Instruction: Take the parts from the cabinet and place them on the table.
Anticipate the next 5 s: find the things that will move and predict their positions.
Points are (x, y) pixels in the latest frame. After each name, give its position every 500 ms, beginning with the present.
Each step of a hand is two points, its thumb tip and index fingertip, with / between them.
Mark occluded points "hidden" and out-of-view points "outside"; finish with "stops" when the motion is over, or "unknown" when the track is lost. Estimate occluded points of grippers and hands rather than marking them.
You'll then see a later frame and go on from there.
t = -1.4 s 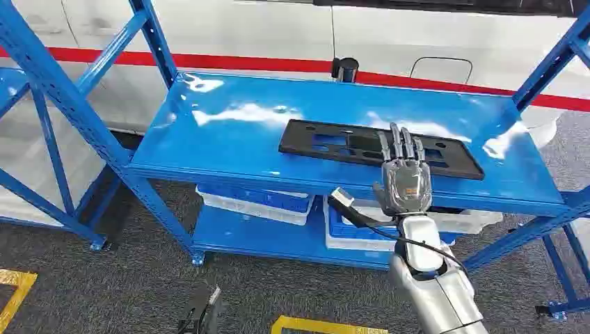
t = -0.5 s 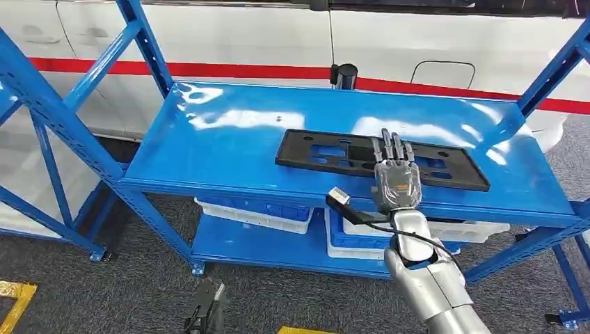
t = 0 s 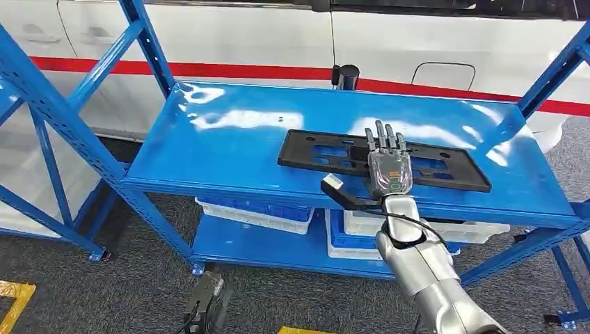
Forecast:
black license plate holder: (384, 160) (392, 163) (401, 166) (409, 170) (406, 146) (365, 158) (363, 186) (360, 196) (352, 197) (336, 200) (343, 199)
left robot hand: outside outside outside (254, 292)/(236, 276) (251, 295)/(231, 278) (245, 298)/(223, 284) (232, 303)/(206, 299) (224, 303)/(200, 298) (222, 308)/(200, 301) (224, 311)/(199, 305) (226, 310)/(203, 303)
right robot hand: (366, 178)/(368, 129) (374, 179)/(378, 141) (382, 181)/(388, 153) (392, 184)/(397, 163) (399, 176)/(406, 152) (375, 197)/(377, 176) (382, 225)/(382, 200) (384, 232)/(381, 206) (378, 232)/(376, 205) (372, 237)/(368, 209) (377, 240)/(372, 210)

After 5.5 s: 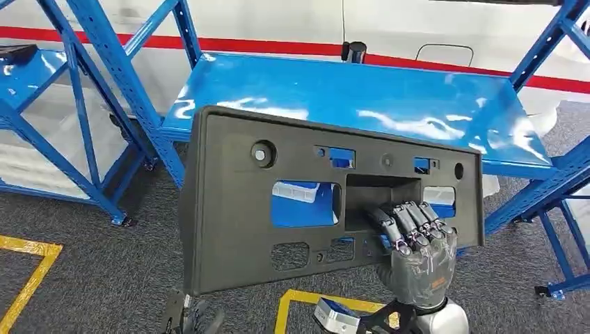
black license plate holder: (338, 198) (334, 203) (332, 200) (329, 197) (325, 190) (325, 188) (338, 185) (350, 184) (355, 183) (356, 176) (349, 166)
left robot hand: (222, 311)/(201, 303) (219, 314)/(196, 308) (217, 316)/(194, 310) (215, 317)/(192, 312) (218, 313)/(194, 310) (214, 312)/(190, 311) (214, 312)/(190, 312) (217, 309)/(194, 306) (218, 306)/(197, 298) (218, 305)/(196, 295) (213, 301)/(190, 291)
right robot hand: (377, 240)/(372, 210) (370, 241)/(367, 213) (367, 240)/(365, 211) (364, 238)/(362, 209) (362, 231)/(360, 202) (362, 230)/(363, 200) (370, 227)/(371, 198) (378, 228)/(381, 200) (385, 229)/(388, 201) (387, 226)/(389, 196) (380, 225)/(382, 194)

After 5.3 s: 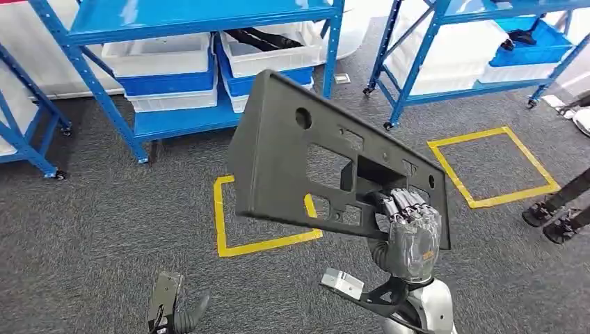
black license plate holder: (341, 167) (344, 180) (351, 190) (358, 177) (374, 169) (394, 170) (414, 172) (415, 173) (415, 171) (421, 169) (425, 168)
left robot hand: (207, 297)/(183, 289) (201, 291)/(177, 284) (197, 294)/(172, 290) (197, 297)/(172, 293) (198, 296)/(173, 291) (202, 292)/(177, 283) (206, 288)/(180, 275) (208, 289)/(183, 276) (207, 290)/(181, 278) (207, 290)/(183, 277) (211, 289)/(188, 274)
right robot hand: (373, 227)/(374, 196) (374, 234)/(372, 206) (375, 237)/(374, 213) (373, 216)/(372, 193) (380, 201)/(379, 179) (394, 200)/(394, 179) (408, 198)/(409, 178) (409, 200)/(410, 180) (410, 198)/(410, 179) (416, 197)/(417, 177) (420, 196)/(421, 175)

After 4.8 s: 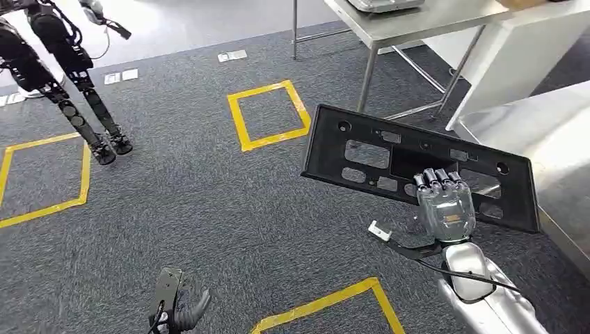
black license plate holder: (422, 167) (430, 169) (402, 171) (389, 168) (380, 166) (378, 164) (378, 165) (374, 166) (376, 169) stops
left robot hand: (207, 291)/(184, 276) (216, 287)/(194, 272) (218, 283)/(196, 271) (218, 286)/(196, 274) (219, 289)/(198, 276) (219, 288)/(200, 273) (222, 291)/(202, 276) (219, 292)/(198, 277) (220, 295)/(200, 280) stops
right robot hand: (417, 196)/(418, 175) (425, 196)/(426, 175) (400, 197)/(400, 177) (388, 196)/(388, 177) (381, 194)/(380, 174) (378, 193)/(377, 174) (377, 192)/(376, 173) (373, 194)/(372, 175) stops

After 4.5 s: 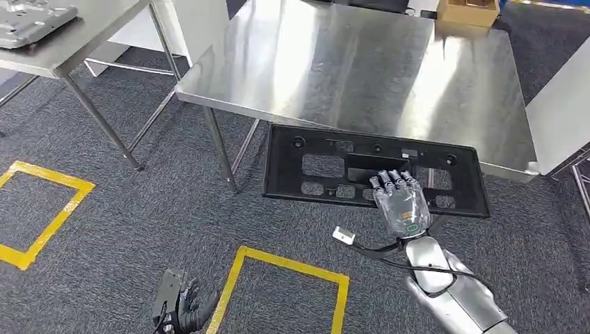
black license plate holder: (376, 170) (376, 172) (376, 174) (376, 174) (372, 169) (371, 172) (383, 173) (418, 173) (454, 173) (454, 186) (454, 191)
left robot hand: (218, 292)/(195, 279) (218, 294)/(196, 281) (218, 295)/(196, 283) (218, 296)/(196, 285) (218, 292)/(195, 282) (216, 295)/(194, 283) (215, 299)/(191, 287) (214, 304)/(191, 290) (214, 309)/(190, 294) (216, 303)/(193, 290) (217, 299)/(194, 287)
right robot hand: (373, 197)/(373, 178) (373, 198)/(373, 180) (373, 200)/(373, 181) (373, 200)/(372, 182) (371, 196)/(370, 176) (369, 197)/(369, 179) (379, 194)/(380, 175) (406, 188)/(411, 169) (433, 183)/(442, 162) (425, 186)/(449, 160) (419, 187)/(453, 157)

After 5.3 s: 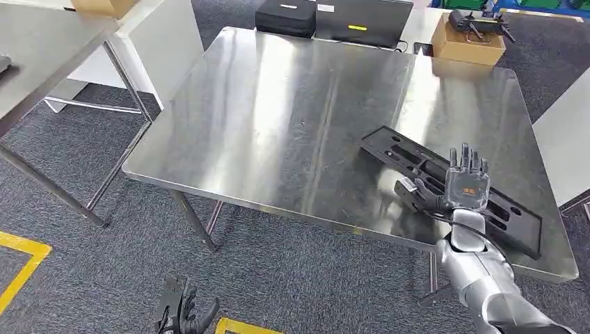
black license plate holder: (454, 191) (454, 191) (454, 191) (457, 194) (456, 194) (450, 185) (461, 175) (459, 157) (457, 139) (453, 124) (449, 113)
left robot hand: (218, 298)/(195, 286) (220, 304)/(199, 291) (216, 294)/(198, 289) (201, 308)/(191, 289) (186, 320)/(180, 292) (166, 326)/(159, 304) (152, 328)/(145, 313) (150, 329)/(142, 314) (147, 330)/(138, 316) (152, 328)/(143, 312) (155, 326)/(147, 309)
right robot hand: (417, 181)/(453, 149) (446, 126)/(489, 85) (443, 133)/(498, 77) (416, 216)/(474, 151) (392, 287)/(452, 213) (385, 301)/(436, 223) (383, 311)/(427, 233) (385, 314)/(429, 238) (386, 317)/(431, 242) (391, 322)/(438, 247) (395, 326)/(444, 251)

